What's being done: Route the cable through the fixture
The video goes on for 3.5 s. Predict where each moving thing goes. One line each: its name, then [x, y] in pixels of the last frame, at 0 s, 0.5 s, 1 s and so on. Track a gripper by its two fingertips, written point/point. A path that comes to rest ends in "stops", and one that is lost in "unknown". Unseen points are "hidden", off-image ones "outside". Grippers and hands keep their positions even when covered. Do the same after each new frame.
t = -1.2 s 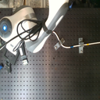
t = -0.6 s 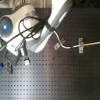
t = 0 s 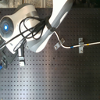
robot's right gripper: [27, 39]/[27, 38] [27, 38]/[27, 37] [29, 43]/[30, 43] [25, 38]/[26, 38] [24, 38]/[25, 38] [25, 37]/[26, 37] [26, 37]/[26, 36] [27, 37]/[28, 37]

